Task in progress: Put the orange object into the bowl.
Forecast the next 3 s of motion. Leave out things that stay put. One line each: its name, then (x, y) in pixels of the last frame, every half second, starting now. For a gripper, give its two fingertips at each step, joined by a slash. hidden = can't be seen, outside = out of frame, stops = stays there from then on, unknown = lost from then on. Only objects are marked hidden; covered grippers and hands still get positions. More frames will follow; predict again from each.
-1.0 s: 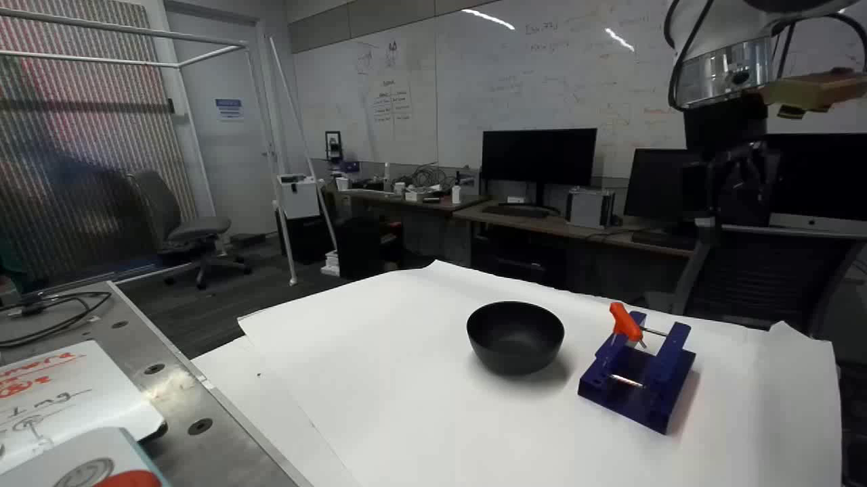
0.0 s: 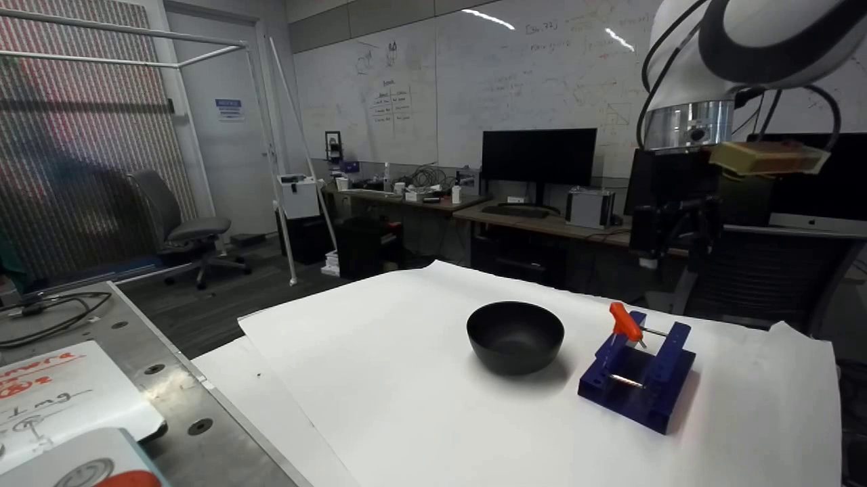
orange T-handle hex key: (622, 329) (622, 329) (623, 331) (625, 308) (614, 242) (578, 244) (554, 311)
gripper: (695, 274)/(655, 286) (652, 310)/(604, 319) (640, 337)/(615, 342) (633, 328)/(621, 330) (619, 252)/(607, 253) (582, 254)/(572, 250) (557, 320)/(548, 316)

